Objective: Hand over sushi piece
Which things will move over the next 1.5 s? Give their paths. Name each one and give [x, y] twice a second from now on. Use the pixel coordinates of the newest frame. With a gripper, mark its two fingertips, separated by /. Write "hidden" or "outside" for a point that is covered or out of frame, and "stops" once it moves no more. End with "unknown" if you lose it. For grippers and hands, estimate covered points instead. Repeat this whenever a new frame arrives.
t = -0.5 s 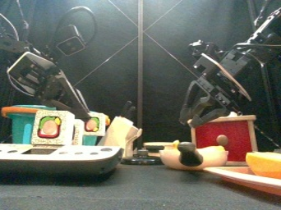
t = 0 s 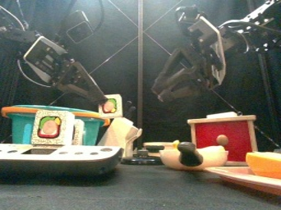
toy sushi piece: [110, 107] [126, 88] [133, 87] [135, 88]
left gripper: [106, 101]/[104, 103] [122, 82]/[119, 85] [129, 81]/[125, 84] [130, 82]/[127, 85]
right gripper: [153, 90]/[160, 100] [139, 73]/[146, 85] [135, 77]/[146, 93] [132, 87]/[143, 91]

